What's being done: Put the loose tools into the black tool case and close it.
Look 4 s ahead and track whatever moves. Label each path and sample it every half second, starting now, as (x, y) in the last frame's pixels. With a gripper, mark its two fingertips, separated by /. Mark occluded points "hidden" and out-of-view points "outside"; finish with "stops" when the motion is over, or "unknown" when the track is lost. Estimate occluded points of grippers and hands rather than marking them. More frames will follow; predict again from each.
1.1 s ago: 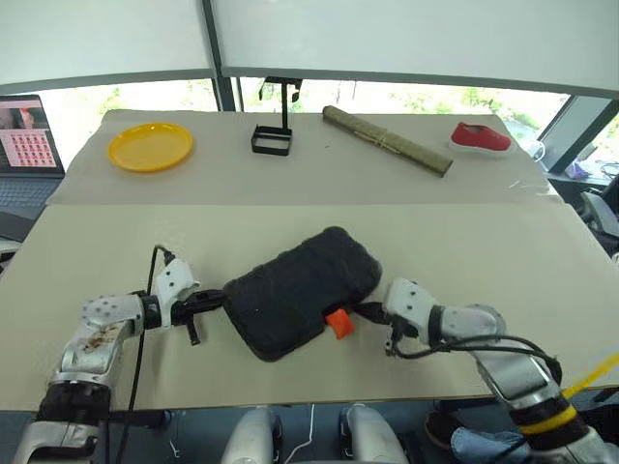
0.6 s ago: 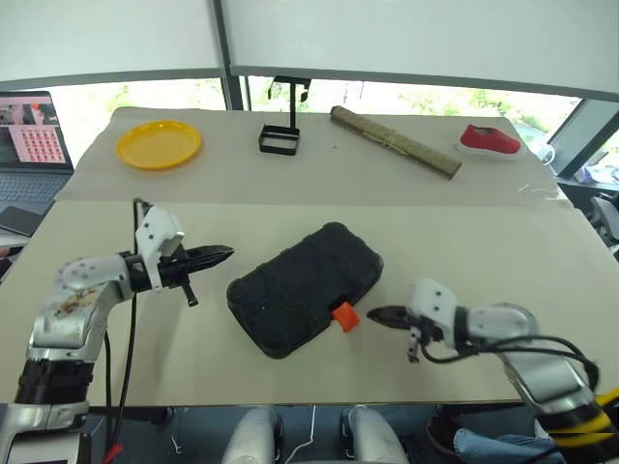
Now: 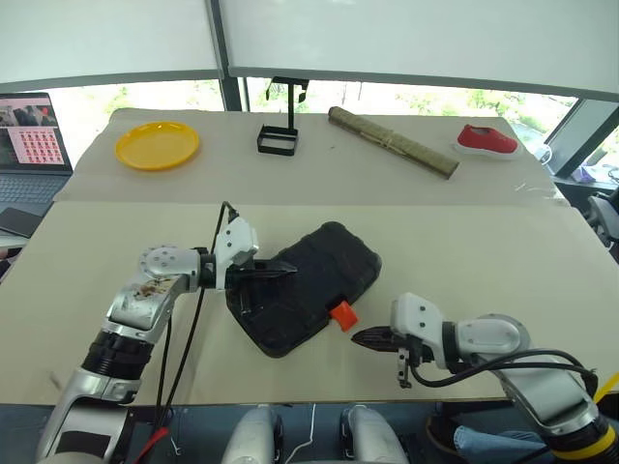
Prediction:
black tool case with orange latch: (304, 289) (302, 289) (301, 288) (301, 288) (300, 288) (297, 287) (294, 287) (288, 284) (288, 284)
left gripper: (297, 269)/(296, 272) (299, 270)/(298, 273) (300, 269)/(299, 272) (301, 269)/(300, 272) (300, 270)/(299, 272) (298, 269)/(297, 272) (296, 269)/(295, 272) (286, 269)/(287, 274) (224, 269)/(240, 292)
right gripper: (351, 336)/(351, 339) (341, 329)/(341, 332) (344, 328)/(344, 330) (352, 324)/(352, 327) (344, 317)/(344, 319) (337, 315)/(337, 318) (330, 313)/(330, 316) (328, 308)/(327, 313) (375, 303)/(368, 332)

